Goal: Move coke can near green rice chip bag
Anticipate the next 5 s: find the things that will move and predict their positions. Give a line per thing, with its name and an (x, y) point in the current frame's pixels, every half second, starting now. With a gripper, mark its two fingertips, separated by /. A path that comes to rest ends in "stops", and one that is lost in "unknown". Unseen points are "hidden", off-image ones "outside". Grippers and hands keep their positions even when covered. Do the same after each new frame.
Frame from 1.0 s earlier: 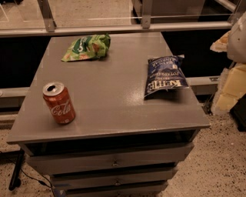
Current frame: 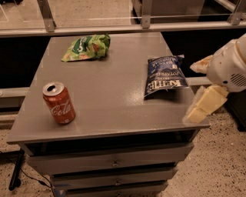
red coke can: (59, 103) (59, 103) (59, 103) (59, 103) (59, 103) (59, 103) (59, 103) (60, 97) (67, 93) (89, 88) (88, 88)
white gripper with yellow fingers: (186, 121)/(191, 67) (146, 127)/(156, 75) (107, 125)/(122, 72) (101, 123)/(116, 70) (81, 121)/(99, 70) (64, 118)/(82, 71) (54, 116)/(71, 77) (54, 107)/(65, 81) (61, 103)/(70, 81) (84, 97)/(93, 75) (83, 97)/(92, 75)

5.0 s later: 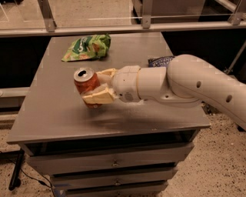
red coke can: (88, 88) (98, 75) (115, 59) (120, 51) (118, 47) (115, 47) (113, 46) (112, 45) (115, 46) stops
white gripper with yellow fingers: (83, 97)/(92, 75) (93, 83)/(102, 62) (110, 67)/(117, 48) (115, 57)/(122, 41) (113, 52)/(120, 38) (109, 51)/(118, 39) (107, 50)/(115, 39) (105, 52)/(116, 38) (102, 58)/(120, 36) (108, 61)/(132, 34) (120, 63)/(146, 31)

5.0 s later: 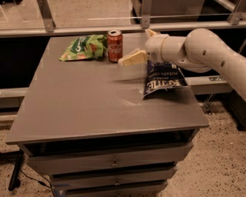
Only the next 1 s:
white gripper with yellow fingers: (120, 63)/(146, 31) (137, 67)/(167, 29) (156, 73)/(189, 28)

